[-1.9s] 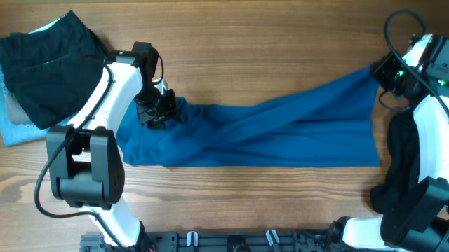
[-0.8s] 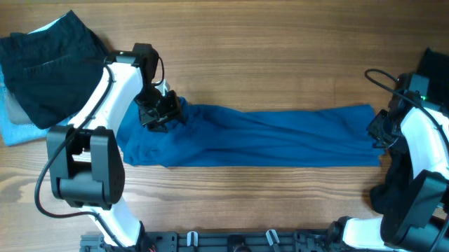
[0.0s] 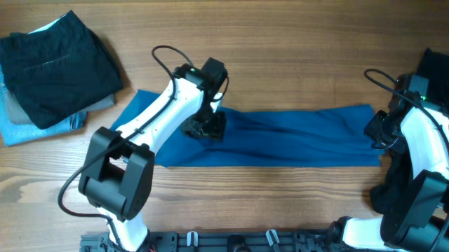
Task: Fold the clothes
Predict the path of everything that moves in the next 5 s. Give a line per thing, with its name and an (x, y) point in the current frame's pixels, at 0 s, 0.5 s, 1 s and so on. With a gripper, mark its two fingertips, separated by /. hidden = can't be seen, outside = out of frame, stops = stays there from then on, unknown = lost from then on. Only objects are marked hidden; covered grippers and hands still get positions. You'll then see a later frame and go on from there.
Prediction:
blue shirt: (240, 134) (238, 135) (234, 136) (231, 138) (236, 139) (241, 136) (247, 131) (226, 133) (222, 134) stops
robot's left gripper: (199, 138)/(219, 141) (199, 144)/(209, 148) (186, 153)/(186, 153) (171, 137)/(190, 137) (141, 123)/(161, 114) (141, 123)/(161, 114) (140, 123)/(163, 112) (139, 123)/(163, 112) (139, 123)/(164, 112) (139, 124)/(164, 112) (140, 134)/(171, 124)
robot's right gripper: (373, 137)/(388, 147) (373, 137)/(388, 147) (373, 136)/(388, 147) (355, 128)/(375, 134) (348, 138)/(362, 141) (374, 123)/(375, 123) (339, 100)/(341, 100) (282, 105)/(284, 105) (266, 114)/(268, 114) (269, 119)/(281, 119) (295, 114)/(308, 116)

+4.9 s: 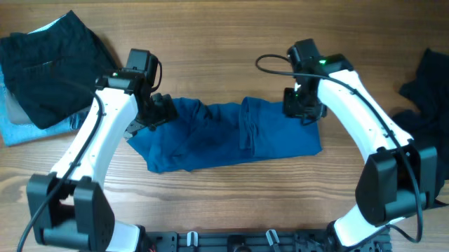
blue shirt: (223, 133) (210, 130) (198, 127) (209, 126) (240, 133) (246, 132) (241, 128) (240, 127) (260, 141) stops
robot's left gripper: (138, 131)/(170, 119) (148, 138)/(177, 134) (145, 137)/(146, 137) (183, 102)/(184, 102) (249, 114)/(253, 114) (256, 126)/(266, 128) (170, 78)/(186, 71) (154, 81)/(171, 71) (153, 84)/(171, 74) (179, 85)/(200, 78) (225, 105)/(247, 104)
robot's right gripper: (291, 114)/(304, 116) (295, 114)/(308, 116) (308, 111)/(321, 114) (326, 110)/(339, 113) (326, 110)/(339, 113) (316, 110)/(331, 114) (272, 110)/(289, 111) (232, 119)/(242, 117) (288, 157)/(300, 156) (291, 129)/(310, 133) (298, 157)/(299, 157)

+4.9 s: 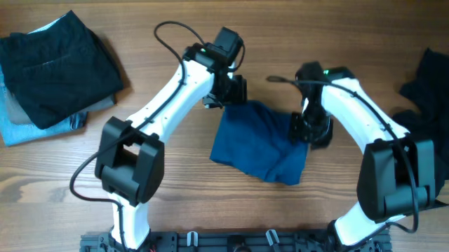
blue shirt: (260, 142) (263, 147) (265, 150) (270, 136) (272, 134) (276, 137) (281, 141) (286, 145) (284, 146) (284, 143) (286, 135)
robot's left gripper: (223, 104)/(245, 102) (226, 109)/(248, 108) (232, 112)/(255, 112) (209, 137)/(233, 133) (209, 124)/(236, 116) (222, 129)/(250, 123) (223, 130)/(252, 125) (231, 140)/(257, 136) (218, 139)/(244, 134) (221, 100)/(251, 95) (216, 134)/(244, 135)
robot's right gripper: (293, 146)/(310, 149) (301, 169)/(302, 169) (296, 181)/(297, 182) (301, 118)/(304, 120) (304, 82)/(320, 84) (288, 98)/(302, 98) (305, 106)/(306, 107) (338, 135)/(339, 136) (338, 137)/(342, 138) (303, 143)/(308, 145) (303, 146)/(310, 150)

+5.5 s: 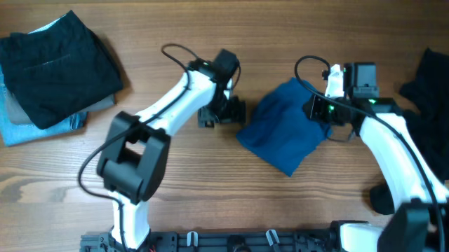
blue shirt: (288, 126) (291, 126) (294, 124) (299, 120) (296, 118) (267, 104) (192, 87) (199, 96) (204, 104) stops
robot's left gripper: (216, 126)/(243, 124) (213, 111)/(241, 106) (211, 114)/(240, 110) (243, 96)/(269, 90) (283, 125)/(300, 124) (250, 104)/(251, 104) (175, 100)/(176, 99) (153, 111)/(180, 96) (160, 117)/(182, 104) (157, 112)/(176, 97) (166, 104)/(168, 102)
robot's right gripper: (303, 109)/(309, 110) (296, 149)/(298, 150) (323, 123)/(331, 125) (325, 111)/(336, 113) (325, 116)/(336, 118) (328, 119)/(339, 121) stops

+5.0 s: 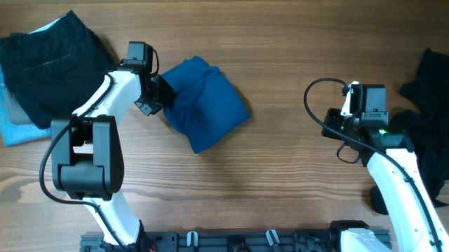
blue shirt: (204, 104) (203, 101) (203, 99) (204, 98) (208, 99) (135, 75) (59, 65) (45, 71) stops
robot's left gripper: (166, 104)/(168, 102) (166, 77)/(167, 76) (170, 70)/(182, 66) (158, 90)/(181, 77) (193, 73)/(193, 72) (126, 36)/(127, 36) outside outside (14, 51)/(39, 24) (138, 129)/(171, 117) (135, 137)/(170, 128)
robot's right gripper: (328, 120)/(341, 122) (327, 120)/(341, 123) (323, 125)/(337, 128) (322, 126)/(337, 129) (322, 126)/(336, 129) (322, 126)/(336, 129) (322, 126)/(336, 130) (322, 126)/(336, 130) (313, 117)/(332, 121) (301, 123)/(330, 130) (326, 123)/(362, 128)

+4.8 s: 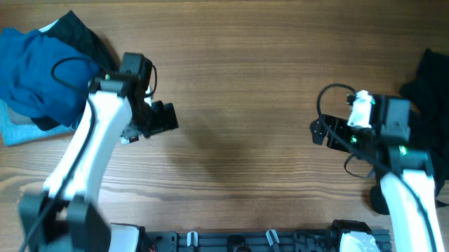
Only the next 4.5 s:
robot's left gripper: (139, 138)/(173, 128) (118, 137)/(156, 128) (117, 138)/(155, 129) (117, 138)/(155, 129) (117, 138)/(155, 129) (117, 138)/(155, 129) (117, 138)/(155, 129) (114, 147)/(151, 136) (118, 149)/(149, 140) (123, 133)/(159, 136)
robot's right gripper: (312, 125)/(344, 133) (328, 131)/(365, 136) (323, 130)/(358, 136) (326, 120)/(367, 117) (321, 127)/(362, 121) (317, 130)/(354, 127) stops

